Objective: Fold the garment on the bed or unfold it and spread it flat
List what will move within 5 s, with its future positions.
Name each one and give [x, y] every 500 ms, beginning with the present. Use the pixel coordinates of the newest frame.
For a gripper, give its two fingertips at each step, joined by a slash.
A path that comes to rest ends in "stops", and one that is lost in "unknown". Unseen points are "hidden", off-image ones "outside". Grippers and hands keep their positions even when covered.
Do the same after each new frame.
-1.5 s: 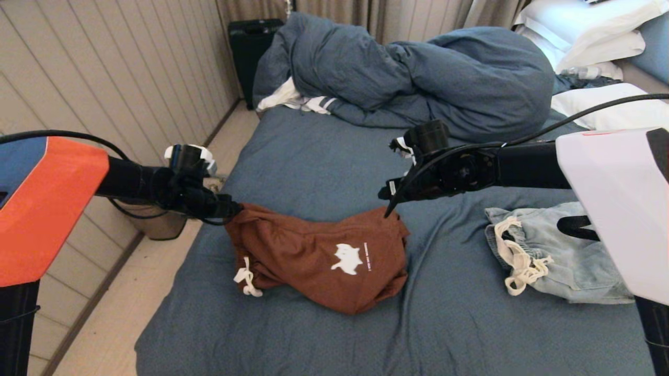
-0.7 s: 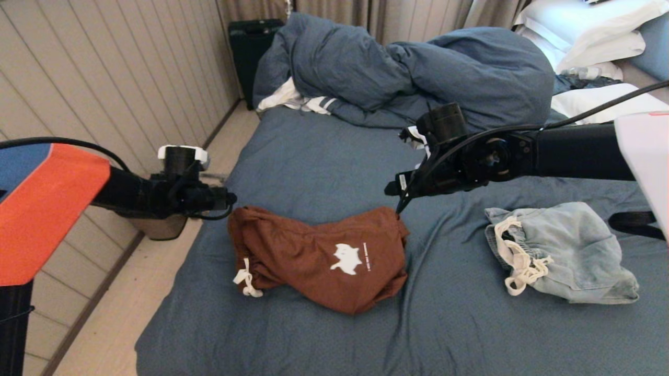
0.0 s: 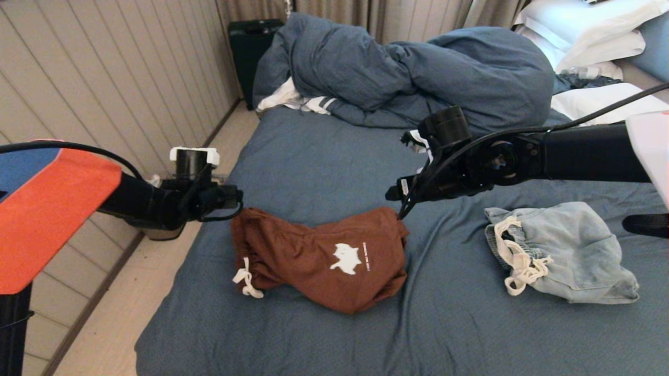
brown drawstring shorts: [322, 257] [322, 257] [322, 257] [322, 257] [322, 257] [322, 257] [322, 257] [321, 257] [320, 257] [328, 256] [347, 255]
robot's left gripper: [201, 194]/[239, 193] [203, 243]/[210, 242] [207, 259]/[207, 259] stops
robot's right gripper: [387, 196]/[430, 187] [396, 226]/[441, 221] [388, 242]/[432, 238] [393, 249]/[419, 246] [403, 253]/[404, 252] [383, 247]/[407, 244] [371, 249]/[404, 244] [368, 256]/[403, 250] [370, 259]/[400, 253] [384, 256]/[387, 256] [406, 242]/[408, 241]

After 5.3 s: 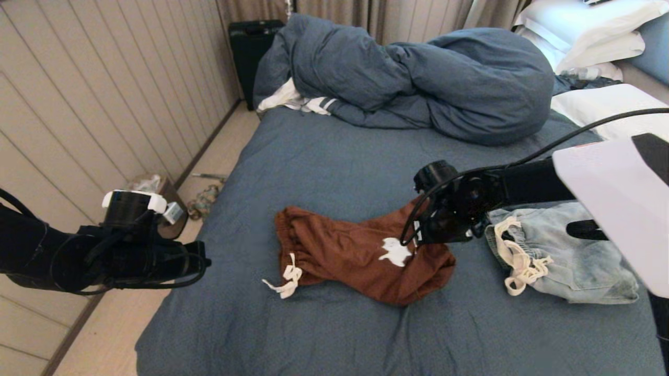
brown drawstring shorts: [369, 254] [415, 251] [387, 247] [366, 252] [357, 255] [352, 257] stops
robot's left gripper: [208, 262]/[209, 262] [208, 265]/[209, 264] [207, 266]/[208, 266] [207, 266]/[208, 266] [208, 268]/[209, 267] [208, 268]/[209, 268] [218, 269]/[219, 269] [229, 275]/[229, 275] [231, 277]/[231, 277] [230, 279]/[231, 279] [239, 274]/[240, 274]
robot's right gripper: [430, 239]/[433, 239] [477, 237]/[480, 237] [418, 221]/[421, 221] [351, 231]/[354, 230] [332, 233]/[355, 225] [331, 205]/[364, 197] [377, 210]/[379, 210] [359, 216]/[360, 215] [326, 233]/[327, 233] [315, 218]/[316, 218] [342, 197]/[343, 197]

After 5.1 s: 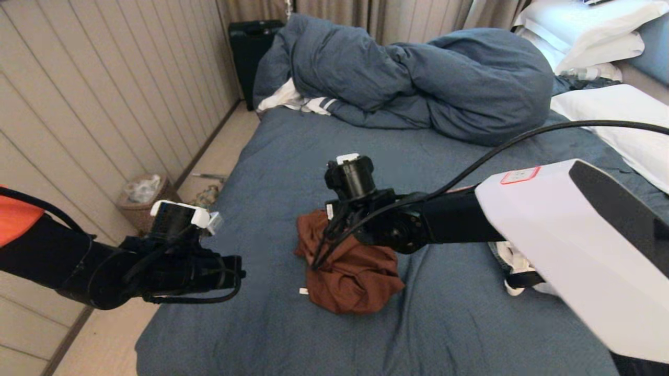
robot's left gripper: [244, 274]/[244, 274] [299, 285]/[306, 287] [319, 265]/[349, 272] [314, 259]/[351, 266] [308, 247]/[347, 252] [314, 247]/[333, 249] [322, 248]/[324, 248] [315, 242]/[317, 242] [317, 249]/[318, 249] [329, 281]/[331, 281] [325, 269]/[326, 269]
robot's right gripper: [348, 201]/[350, 200] [397, 212]/[398, 212] [407, 202]/[408, 202] [407, 200]/[409, 200] [407, 201]/[409, 201] [407, 203]/[408, 203] [396, 225]/[397, 224] [382, 237]/[384, 237] [369, 249]/[370, 249] [357, 248]/[359, 248] [362, 258]/[363, 258]

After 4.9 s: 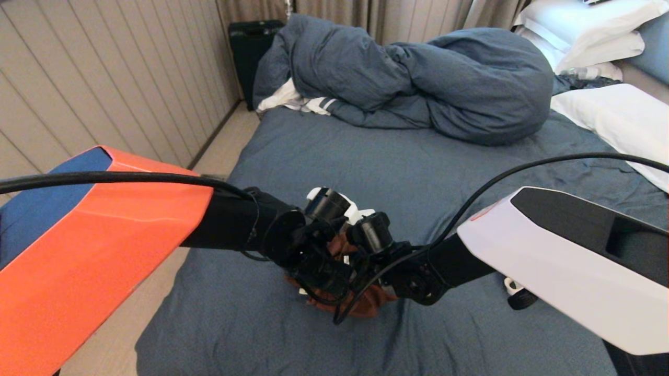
robot's left gripper: [329, 278]/[330, 279] [313, 249]/[314, 249] [308, 230]/[309, 230] [308, 215]/[309, 215] [315, 223]/[316, 223] [314, 220]/[319, 221] [296, 203]/[324, 205] [264, 194]/[302, 195] [276, 251]/[318, 257] [290, 245]/[330, 250] [281, 233]/[318, 235]
robot's right gripper: [357, 256]/[358, 255] [386, 269]/[387, 269] [402, 278]/[403, 278] [402, 274]/[403, 274] [397, 247]/[399, 247] [380, 241]/[381, 241] [380, 241]/[381, 241] [379, 239]/[381, 239] stops

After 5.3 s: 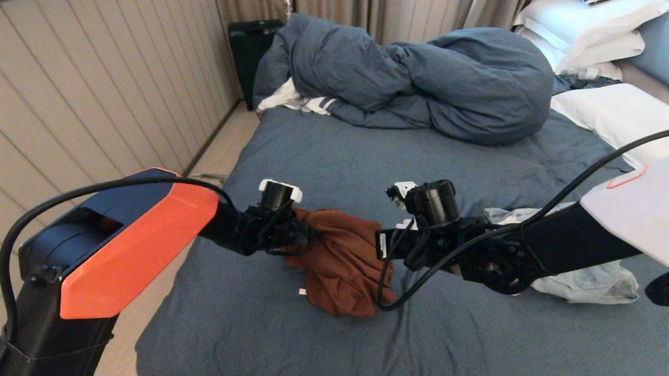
robot's left gripper: [279, 230]/[316, 231] [288, 231]/[305, 232] [301, 234]/[302, 235] [295, 231]/[296, 231] [286, 232]/[287, 232] [283, 248]/[284, 249] [294, 246]/[295, 247] [291, 240]/[292, 241] [286, 252]/[286, 253] [278, 280]/[278, 280] [292, 300]/[293, 301]
robot's right gripper: [379, 237]/[380, 236] [379, 235]/[380, 235] [378, 236]/[380, 236] [378, 235]/[380, 235] [379, 233]/[380, 233] [378, 232]/[379, 232] [362, 252]/[363, 251] [354, 264]/[355, 263] [373, 274]/[374, 274] [386, 284]/[387, 284] [390, 272]/[391, 272]

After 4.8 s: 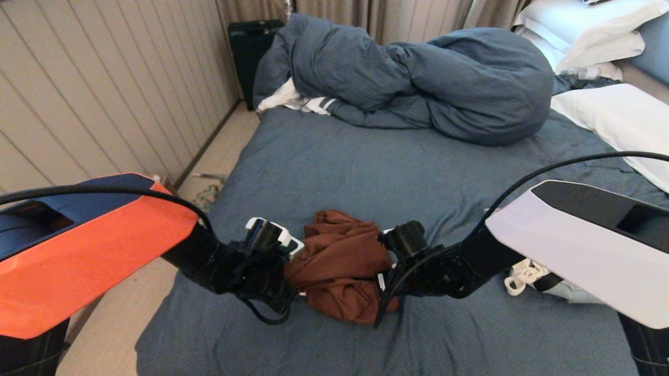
robot's left gripper: [285, 291]/[286, 291] [302, 307]/[303, 308] [301, 321]/[301, 322] [299, 316]/[300, 317] [290, 311]/[291, 311] [282, 291]/[300, 302] [251, 244]/[285, 254] [196, 195]/[242, 198] [150, 180]/[206, 179] [128, 227]/[187, 224] [45, 259]/[120, 252]
robot's right gripper: [388, 281]/[389, 281] [376, 239]/[378, 239] [342, 232]/[343, 232] [341, 271]/[342, 270] [368, 291]/[369, 290] [367, 282]/[369, 282] [367, 242]/[368, 242] [385, 183]/[387, 183] [422, 147]/[424, 147] [423, 149]/[425, 149] [561, 177]/[563, 177]

